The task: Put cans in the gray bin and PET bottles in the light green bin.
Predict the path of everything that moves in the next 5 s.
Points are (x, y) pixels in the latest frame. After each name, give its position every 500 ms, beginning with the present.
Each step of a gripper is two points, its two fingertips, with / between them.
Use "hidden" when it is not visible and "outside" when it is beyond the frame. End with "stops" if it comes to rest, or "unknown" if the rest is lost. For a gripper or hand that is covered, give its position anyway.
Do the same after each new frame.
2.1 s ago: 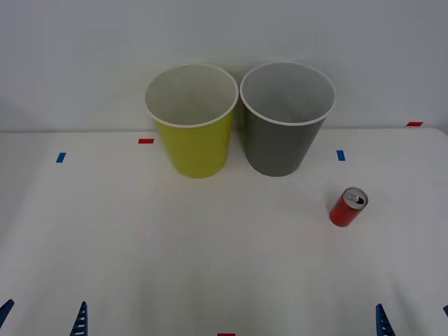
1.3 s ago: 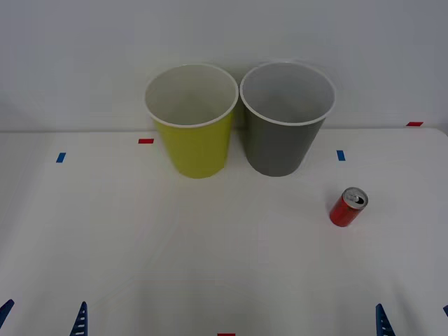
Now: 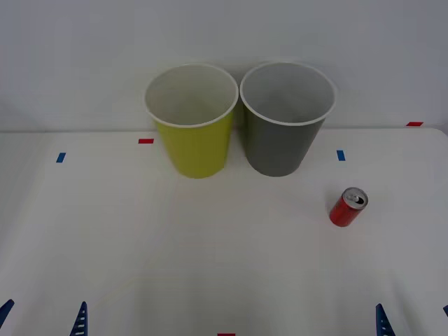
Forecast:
robot's right gripper: (382, 308)/(444, 308) (382, 308)/(444, 308) (379, 309)/(440, 311) (367, 300)/(426, 301) (340, 261)/(392, 261) (329, 237)/(379, 239) (330, 219)/(377, 222) (325, 207)/(371, 211) (328, 199)/(374, 203) (329, 194)/(374, 198) (329, 190)/(373, 194)

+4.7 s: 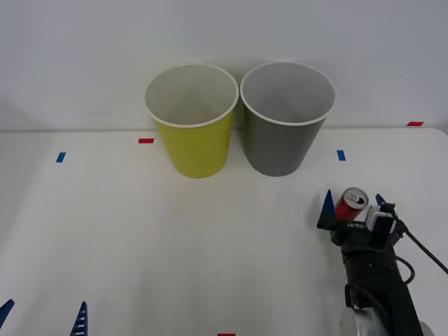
red soda can: (349, 207) (349, 207) (356, 204) (363, 199) (369, 177) (374, 155) (372, 128) (361, 91) (339, 57) (320, 41) (312, 37)
robot's right gripper: (330, 191)/(374, 195) (328, 190)/(373, 193) (345, 191)/(356, 192) (359, 186)/(362, 186) (369, 166)/(372, 166) (370, 140)/(373, 140) (368, 115)/(372, 116) (355, 75)/(359, 75) (332, 39)/(336, 39) (312, 19)/(315, 19) (306, 17)/(310, 17)

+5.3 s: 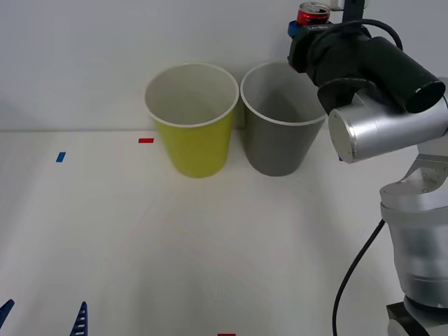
red soda can: (309, 37) (303, 39) (295, 64) hidden hidden hidden hidden hidden hidden hidden hidden
robot's right gripper: (302, 18)/(305, 18) (296, 19)/(299, 19) (278, 21)/(312, 17) (274, 21)/(328, 11) (310, 42)/(371, 33) (338, 85)/(403, 78) (345, 106)/(409, 98) (356, 126)/(419, 123) (367, 180)/(428, 177) (384, 242)/outside (395, 284)/outside

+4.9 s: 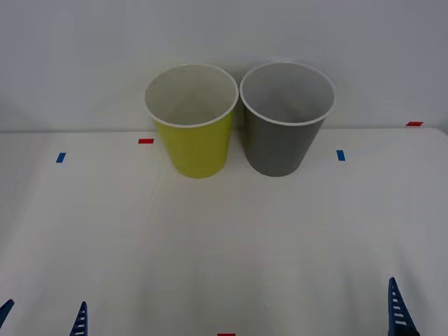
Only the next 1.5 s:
robot's right gripper: (396, 281)/outside (392, 298)/outside (395, 305)/outside (395, 305)/outside

